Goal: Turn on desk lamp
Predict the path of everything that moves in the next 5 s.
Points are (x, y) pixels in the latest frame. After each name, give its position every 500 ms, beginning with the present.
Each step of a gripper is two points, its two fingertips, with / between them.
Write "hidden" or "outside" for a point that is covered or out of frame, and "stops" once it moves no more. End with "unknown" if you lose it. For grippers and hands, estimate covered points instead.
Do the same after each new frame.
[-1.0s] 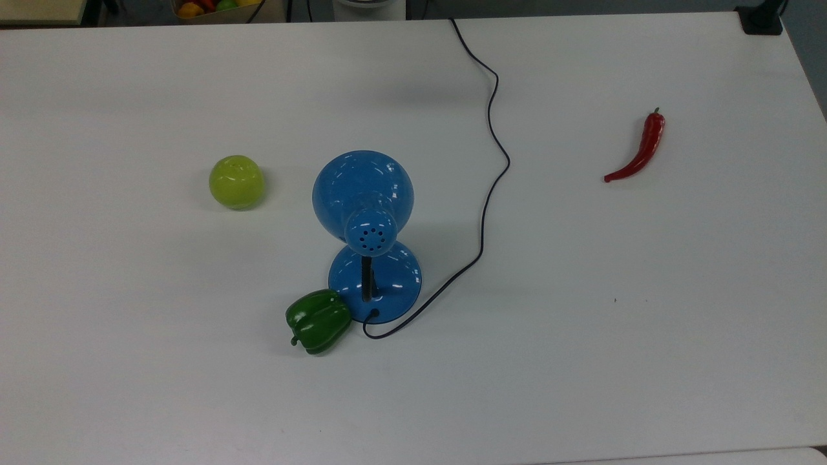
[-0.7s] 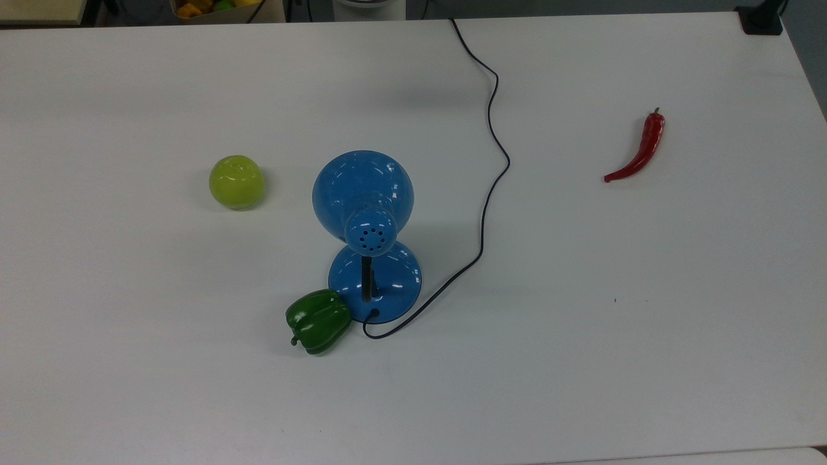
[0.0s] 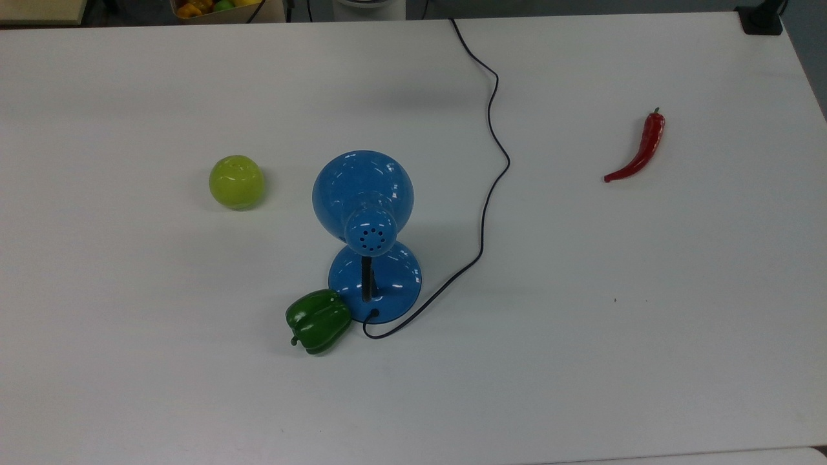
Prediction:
black two-finger robot gripper: outside outside (358, 12)/(362, 12) (350, 20)/(356, 19) (348, 42)/(354, 41) (357, 80)/(362, 80) (367, 133)/(372, 133) (379, 187)/(384, 187) (383, 226)/(388, 226) (384, 244)/(389, 244) (381, 251)/(386, 251)

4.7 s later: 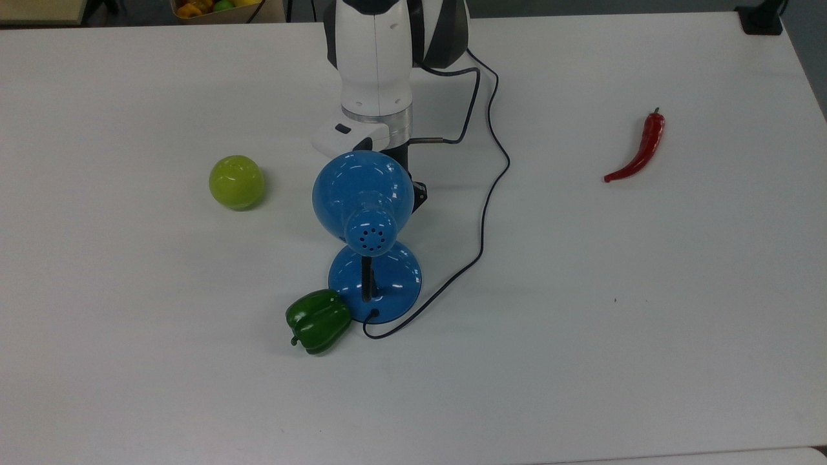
black two-finger robot gripper: (382, 248)/(388, 248) (380, 253)/(385, 253) (377, 256)/(382, 256) (376, 258)/(381, 258) (376, 258)/(381, 258) (375, 257)/(380, 257) (370, 244)/(376, 244) (353, 201)/(385, 202) (331, 124)/(388, 126) (322, 41)/(399, 48) outside

